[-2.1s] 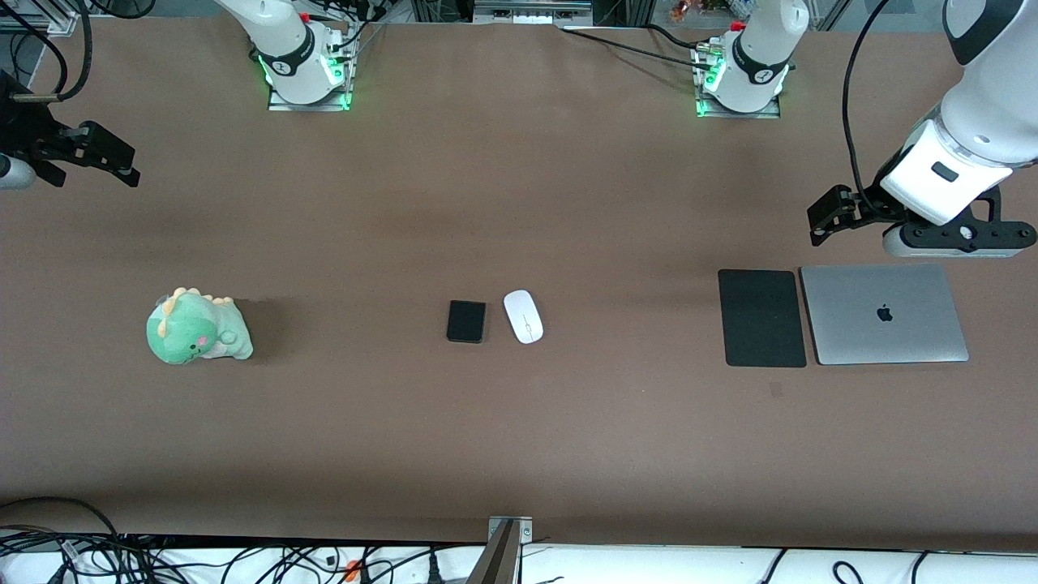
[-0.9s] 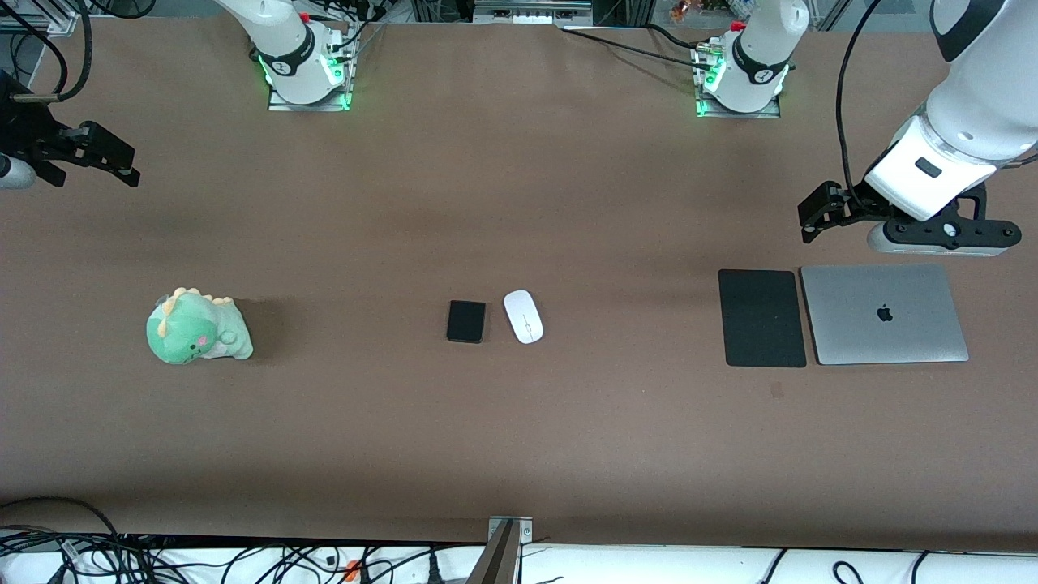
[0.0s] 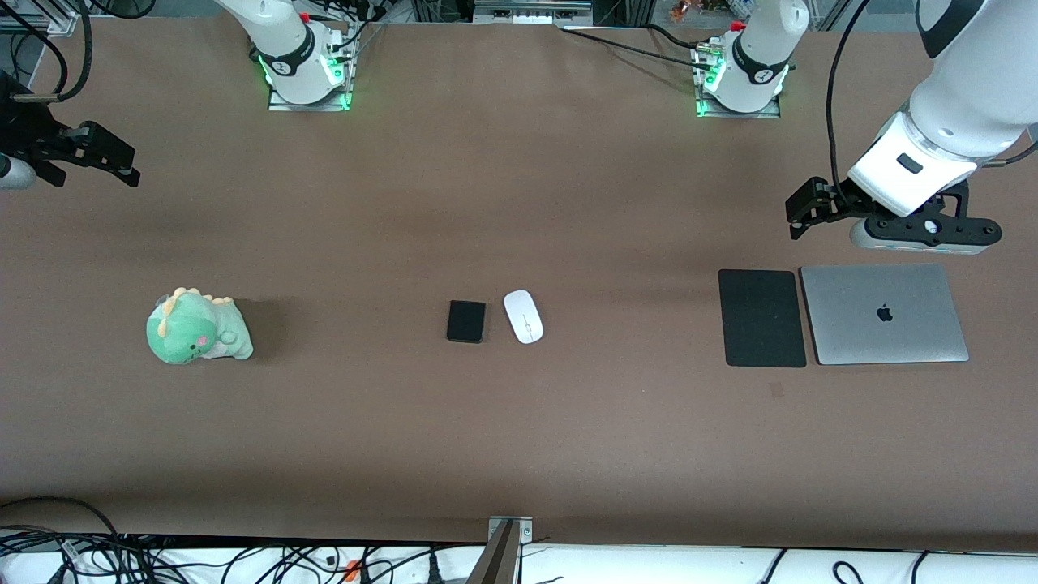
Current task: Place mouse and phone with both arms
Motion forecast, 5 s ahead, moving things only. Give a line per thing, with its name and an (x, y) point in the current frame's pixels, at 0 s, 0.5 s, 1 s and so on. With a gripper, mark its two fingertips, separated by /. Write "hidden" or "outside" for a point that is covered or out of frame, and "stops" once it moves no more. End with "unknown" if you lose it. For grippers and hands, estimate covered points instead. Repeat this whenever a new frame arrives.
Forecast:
robot's left gripper: (795, 233)/(862, 237) (797, 231)/(866, 236) (792, 240)/(858, 244) (755, 243)/(818, 245) (647, 263)/(701, 255) (553, 276)/(600, 262) (513, 294)/(554, 278) (500, 315)/(538, 297) (503, 321)/(541, 306) stops
robot's right gripper: (66, 180)/(134, 181) (69, 181)/(136, 182) (73, 182)/(140, 183) (79, 184)/(146, 184) stops

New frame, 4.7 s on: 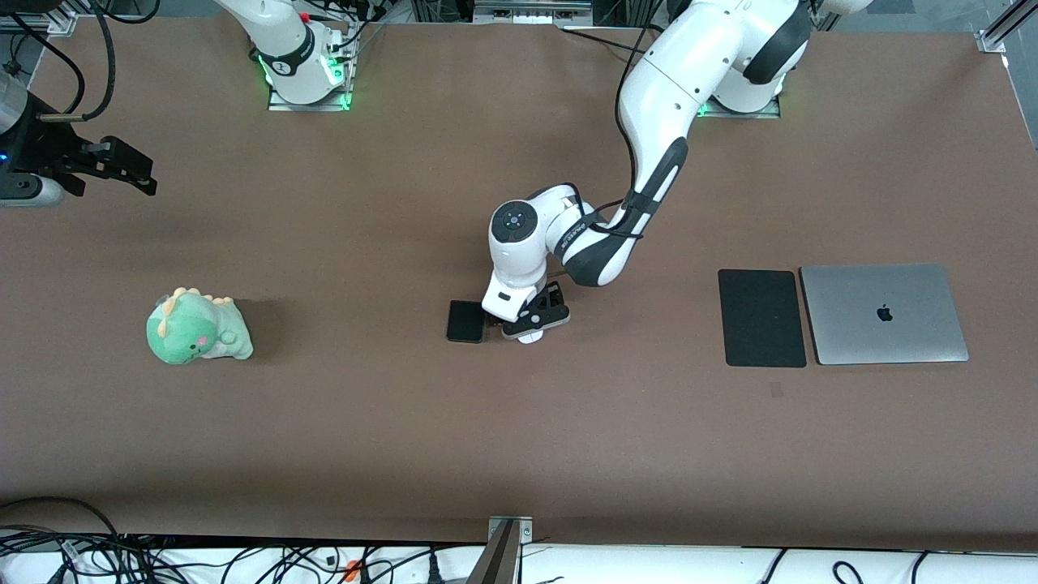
white computer mouse: (524, 316) (524, 316) hidden hidden (744, 310) (770, 306) (772, 310) (766, 316) stops
robot's left gripper: (506, 323)/(545, 312) (508, 326)/(541, 315) (523, 339)/(549, 331) (590, 358)/(618, 355) (706, 324)/(736, 327) (763, 308)/(792, 312) (746, 317)/(773, 321) (766, 324)/(810, 328) (817, 323)/(871, 325) (890, 275)/(955, 276) (915, 251)/(987, 255)
robot's right gripper: (85, 190)/(151, 189) (85, 190)/(151, 189) (85, 190)/(151, 189) (86, 190)/(151, 189) (112, 191)/(177, 190) (183, 207)/(244, 206) (273, 245)/(330, 245) (342, 281)/(394, 283) (384, 305)/(432, 308) (416, 305)/(461, 312) (447, 307)/(491, 312)

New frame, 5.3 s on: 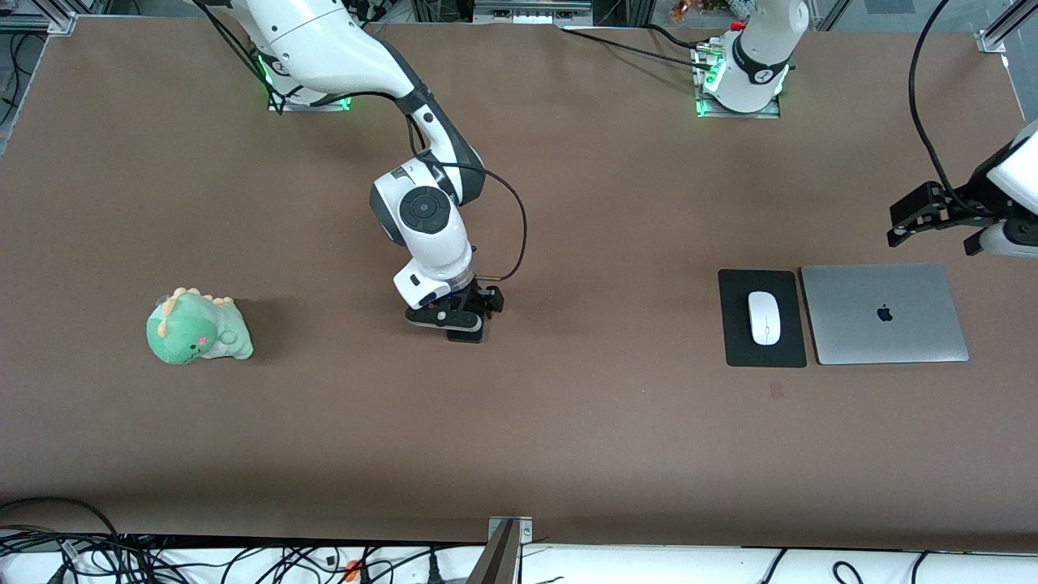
small black phone: (465, 321) (465, 321) (465, 321) (465, 321) (465, 321) (457, 328) (422, 346) (371, 354) (329, 344) (305, 335) (299, 330)
robot's left gripper: (892, 240)/(962, 248) (869, 228)/(940, 238) (859, 211)/(931, 221) stops
robot's right gripper: (444, 311)/(487, 316) (442, 313)/(484, 318) (443, 318)/(484, 322) (443, 320)/(484, 323) (447, 323)/(481, 326) (442, 326)/(477, 328) (401, 350)/(438, 349) (347, 361)/(384, 357) (306, 348)/(342, 345) (284, 336)/(319, 333) (279, 330)/(314, 327)

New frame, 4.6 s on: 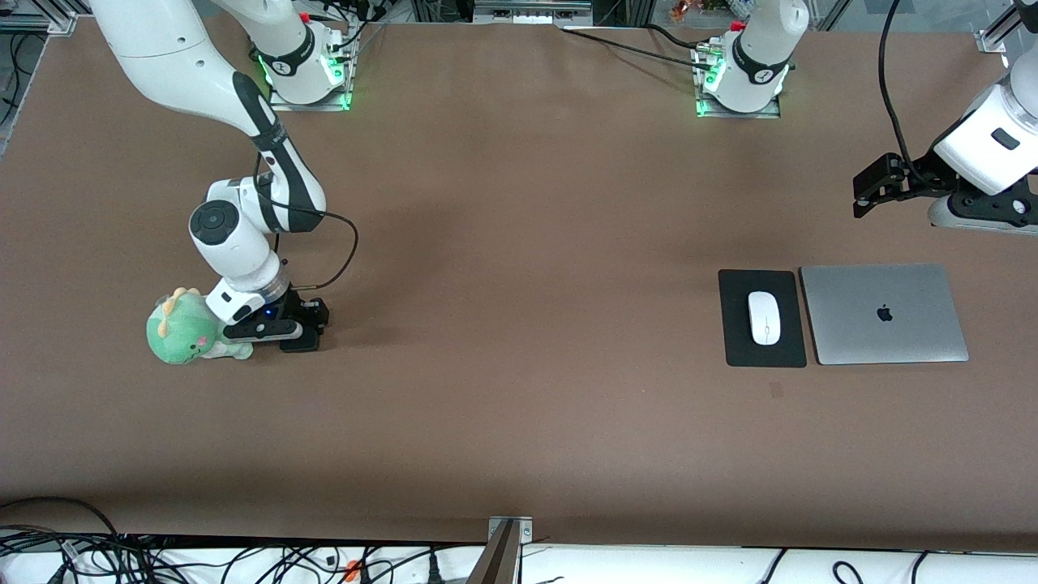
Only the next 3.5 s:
robot's right gripper: (281, 334)/(316, 331) (276, 330)/(315, 327) (275, 331)/(318, 327) (251, 319)/(299, 314) (206, 293)/(260, 290) (131, 237)/(190, 238) (77, 188)/(141, 192) (44, 166)/(111, 172)

